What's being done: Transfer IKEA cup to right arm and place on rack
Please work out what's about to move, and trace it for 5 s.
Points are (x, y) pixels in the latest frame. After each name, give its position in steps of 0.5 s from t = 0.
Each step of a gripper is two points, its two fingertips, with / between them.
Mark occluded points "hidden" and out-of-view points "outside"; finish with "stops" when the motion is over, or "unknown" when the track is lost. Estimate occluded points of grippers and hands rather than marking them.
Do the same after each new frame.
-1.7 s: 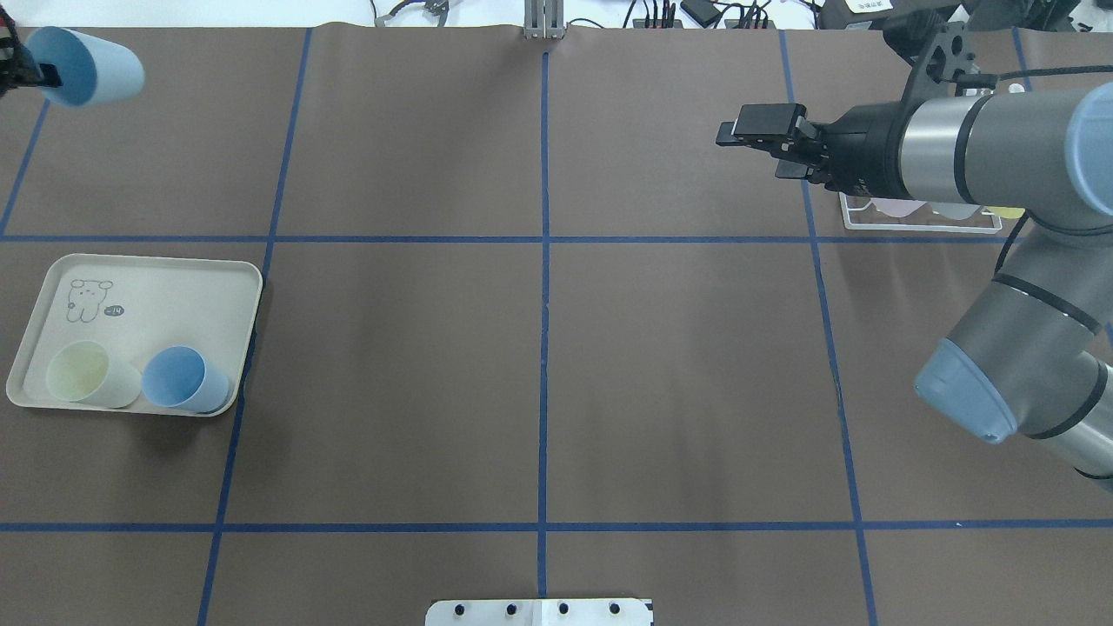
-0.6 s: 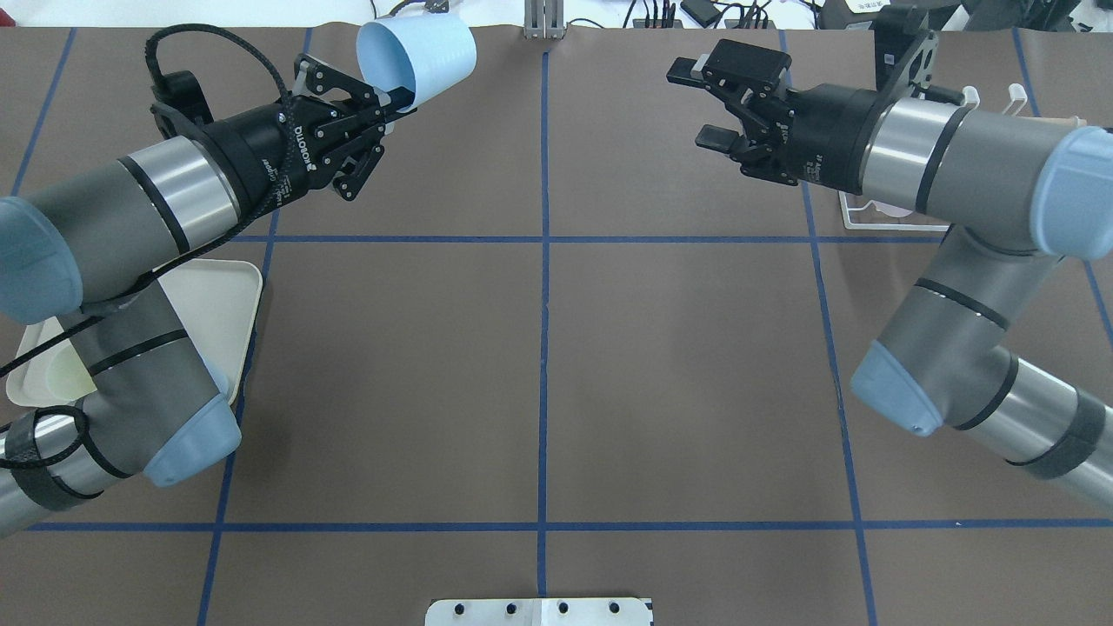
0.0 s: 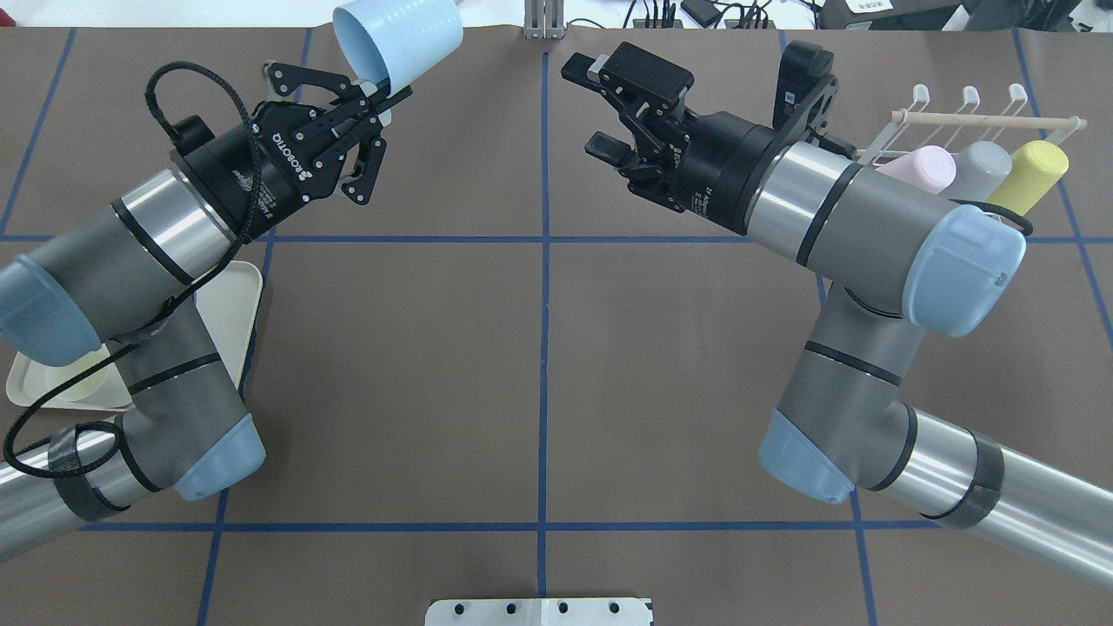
light blue cup: (398, 35) (451, 67) (496, 92) (527, 103) (545, 112) (551, 119) (554, 125) (570, 102) (619, 56) (700, 1) (842, 4)
robot's left gripper: (408, 83)/(406, 81) (456, 119)/(455, 116) (504, 144)/(502, 141) (531, 153)/(530, 150) (551, 160)/(550, 158) (558, 168)/(556, 166) (561, 175)/(555, 161) (566, 214)/(526, 127) (558, 211)/(517, 120) (546, 205)/(522, 128) (535, 207)/(542, 151)
robot's right gripper: (572, 68)/(593, 138) (554, 51)/(571, 129) (555, 49)/(570, 128) (555, 51)/(570, 130) (553, 53)/(568, 132) (551, 55)/(566, 133) (551, 65)/(559, 122) (559, 59)/(565, 116) outside/(619, 37) outside outside

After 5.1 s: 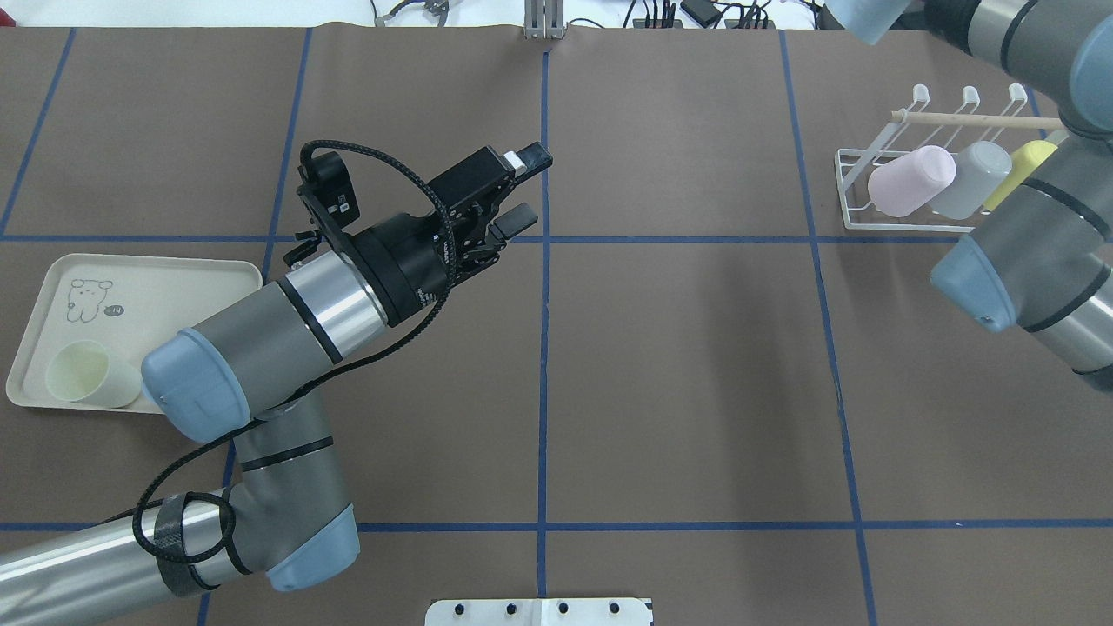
light blue cup: (869, 5) (977, 15) (1018, 27) (1034, 36) (1032, 47) (1035, 62) (1041, 73) (1030, 91) (1001, 113) stops
robot's left gripper: (532, 206)/(544, 153) (491, 191)/(523, 150) (433, 168)/(477, 132) (369, 170)/(418, 145) (349, 177)/(398, 154) (345, 178)/(394, 156) (342, 177)/(392, 155) (340, 177)/(389, 155) (331, 169)/(380, 147) (257, 128)/(316, 113) (87, 131)/(159, 146)
robot's right gripper: outside outside outside (1028, 2)/outside (1008, 22)/(1056, 17) (1008, 41)/(1057, 36) (1016, 57)/(1065, 52) (1018, 65)/(1070, 60) (1008, 75)/(1074, 67) (1034, 43)/(1097, 34) outside

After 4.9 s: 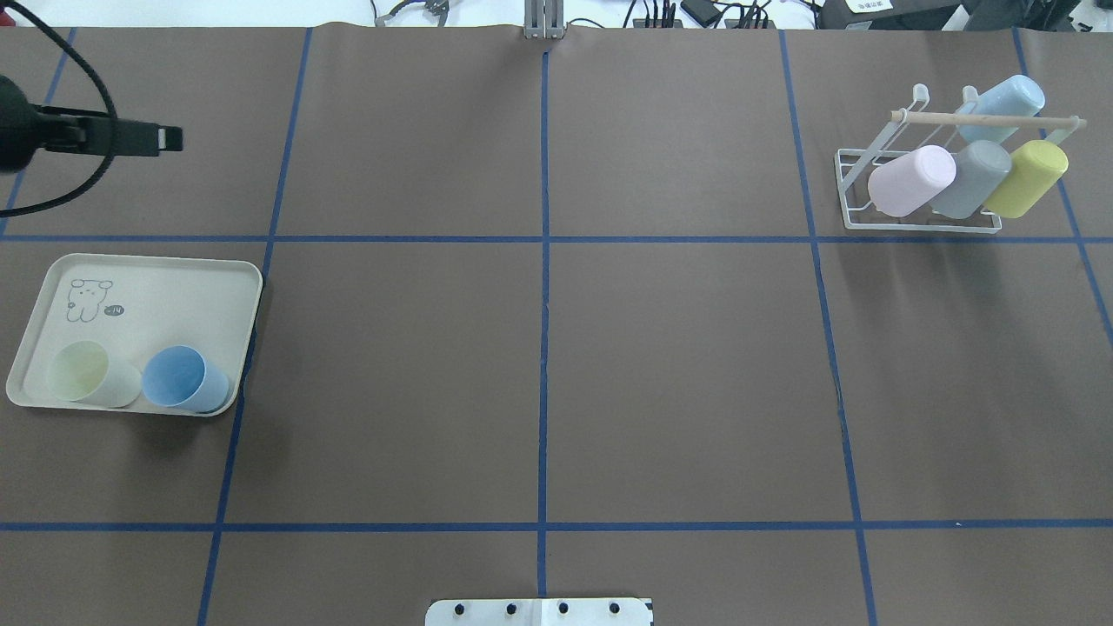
pale cream cup: (94, 376) (94, 376) (94, 376) (94, 376) (94, 376) (94, 376) (92, 376) (86, 376) (24, 291) (30, 167) (102, 78)
robot's left gripper: (106, 128)/(177, 141) outside/(56, 217) outside/(28, 272) outside/(45, 319) (29, 318)/(77, 358) (42, 334)/(81, 367) (59, 348)/(81, 368) (59, 357)/(60, 358) outside outside (69, 86)/(70, 86)
robot's right gripper: outside outside/(1048, 5) (873, 36)/(917, 72) (832, 50)/(876, 89) (829, 49)/(872, 88) (829, 48)/(872, 87) (829, 48)/(872, 87) (827, 46)/(870, 85) (825, 43)/(868, 82) (811, 42)/(854, 85) (771, 17)/(807, 74)

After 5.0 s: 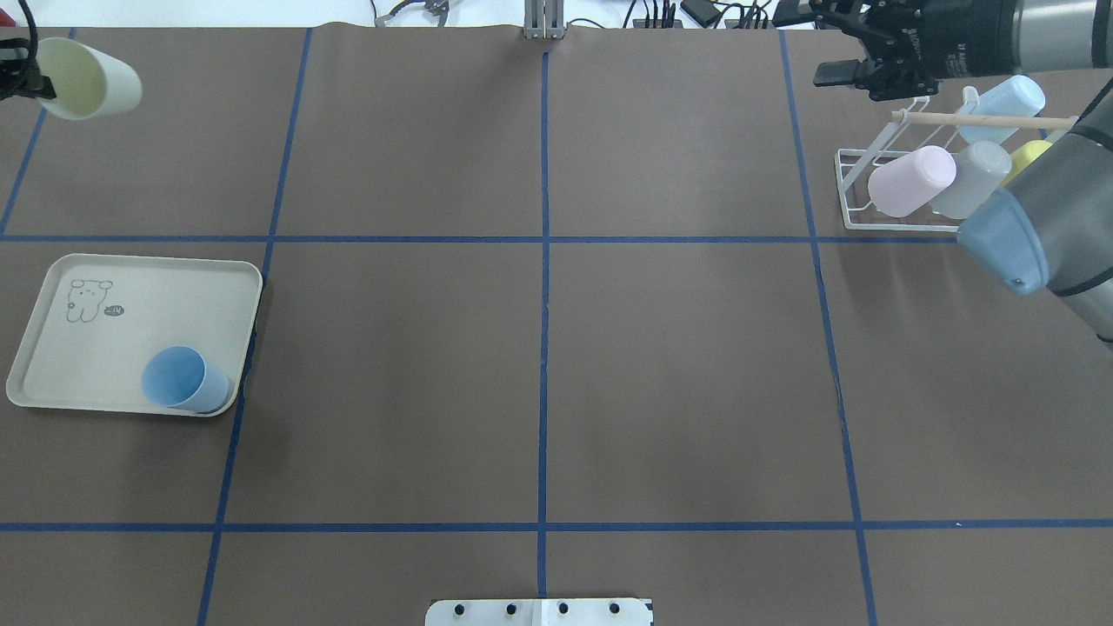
pale cream cup: (87, 80) (240, 64) (363, 54) (397, 60) (431, 66) (465, 74) (498, 89) (531, 103) (561, 122) stops
robot's left gripper: (53, 90)/(54, 89) (231, 77)/(232, 76) (354, 85)/(355, 83) (424, 76)/(423, 74) (440, 106)/(439, 104) (475, 125)/(475, 123) (511, 134)/(510, 132) (535, 142)/(534, 141) (566, 169)/(566, 167) stops
robot's right gripper: (775, 20)/(813, 75) (722, 6)/(743, 78) (689, 22)/(703, 95) (651, 35)/(663, 109) (586, 49)/(596, 126) (573, 48)/(582, 127) (565, 48)/(576, 128) (562, 52)/(573, 131) (561, 54)/(572, 132) (560, 56)/(571, 128) (557, 61)/(566, 118)

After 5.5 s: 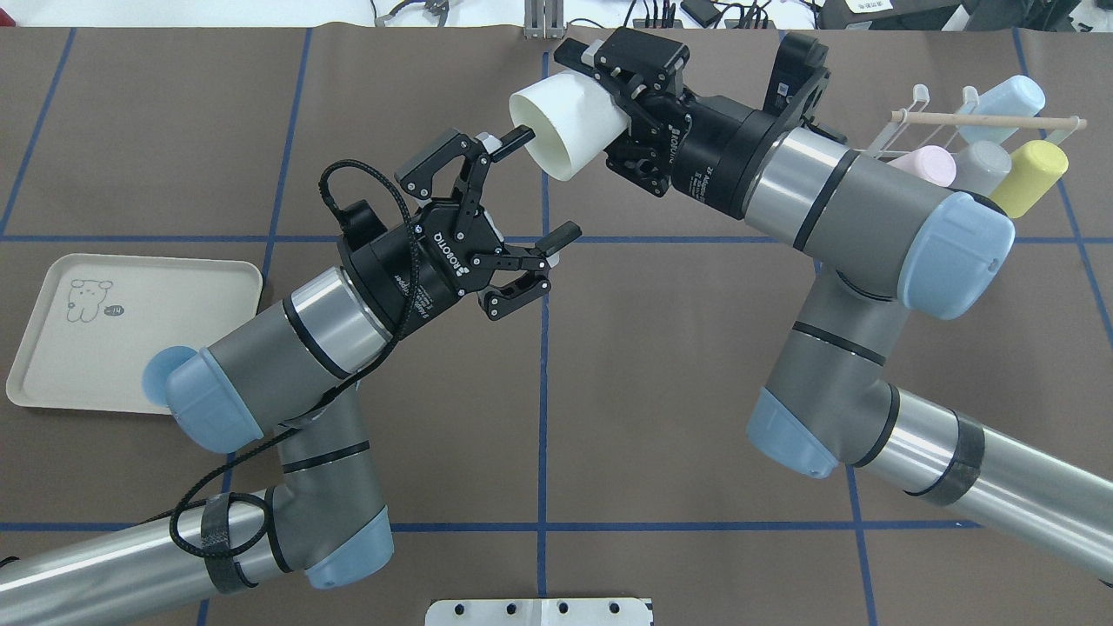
pale cream cup: (570, 122) (636, 51) (731, 24) (836, 12) (946, 31) (1010, 44) (1004, 38) (988, 36) (982, 42) (986, 56) (991, 72)
robot's left gripper: (576, 217)/(535, 135) (561, 211)/(515, 121) (497, 214)/(461, 136) (433, 206)/(426, 142) (335, 208)/(351, 160) (241, 223)/(269, 191) (193, 221)/(222, 193) stops
robot's right gripper: (563, 51)/(571, 109) outside/(633, 38) outside/(735, 9) outside outside (991, 3)/outside outside outside (955, 12)/(1009, 6) (961, 32)/(1013, 26) (962, 49)/(1014, 42)

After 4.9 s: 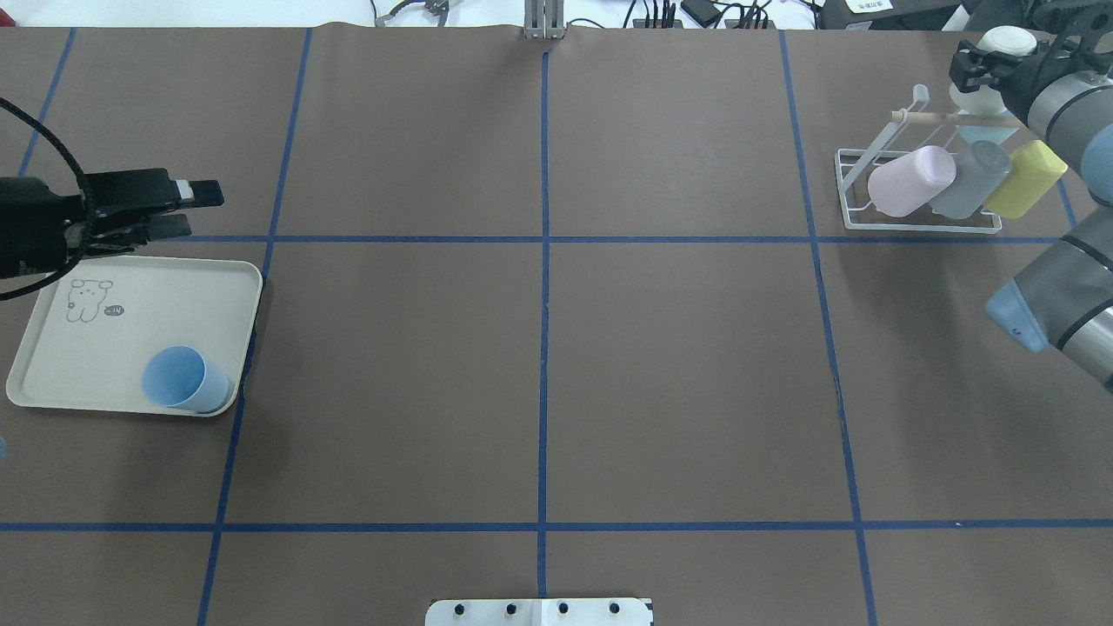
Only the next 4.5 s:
pale cream cup: (991, 71) (986, 82) (972, 98) (948, 121) stops
robot's left gripper: (191, 223)/(221, 194) (191, 222)/(221, 194) (191, 222)/(220, 194) (188, 219)/(216, 190) (148, 200)/(184, 176) (97, 224)/(151, 215) (100, 285)/(164, 299) (108, 319)/(170, 340) (120, 344)/(180, 365) (132, 359)/(180, 376)
robot's right gripper: (963, 47)/(1014, 41) (958, 59)/(1009, 52) (954, 67)/(1023, 58) (951, 64)/(1020, 54) (982, 19)/(1049, 10) outside outside outside outside/(802, 13) outside/(798, 12)

